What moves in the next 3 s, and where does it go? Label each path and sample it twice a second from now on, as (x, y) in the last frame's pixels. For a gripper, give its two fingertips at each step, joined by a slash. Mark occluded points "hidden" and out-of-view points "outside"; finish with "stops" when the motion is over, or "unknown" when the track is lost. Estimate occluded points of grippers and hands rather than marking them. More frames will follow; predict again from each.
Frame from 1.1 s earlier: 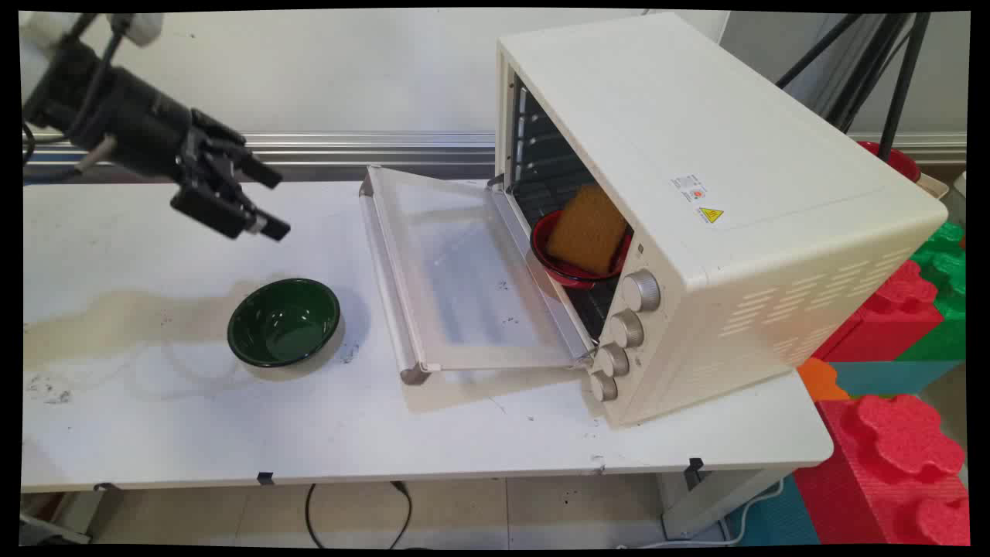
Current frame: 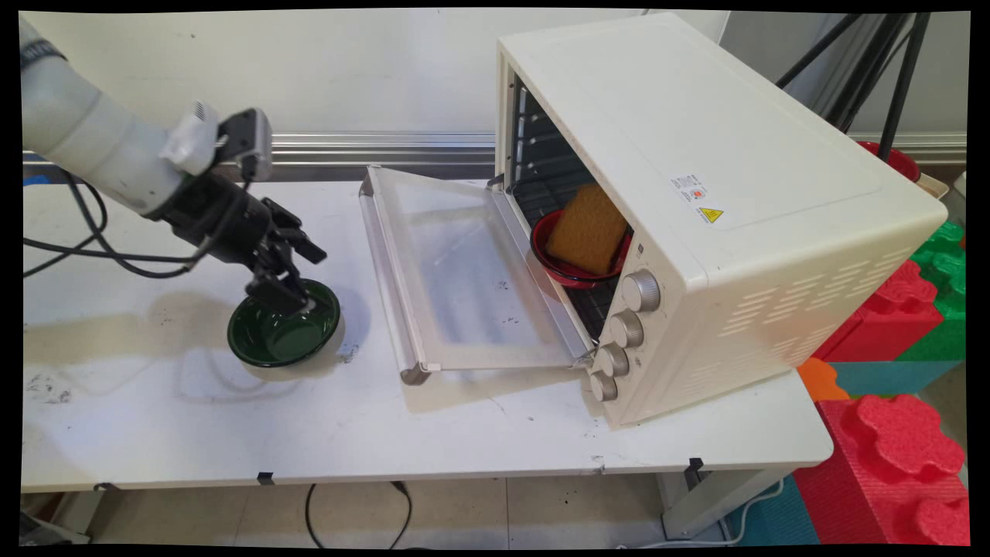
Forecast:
glass oven door: (461, 272) (461, 272) (461, 271) (465, 265) (474, 252) (491, 234) (507, 220)
black robot gripper: (306, 306)/(323, 258) (343, 303)/(355, 285) (373, 303)/(380, 295) (396, 294)/(401, 287) (417, 270)/(422, 262) (441, 237)/(445, 230) (461, 212)/(466, 204)

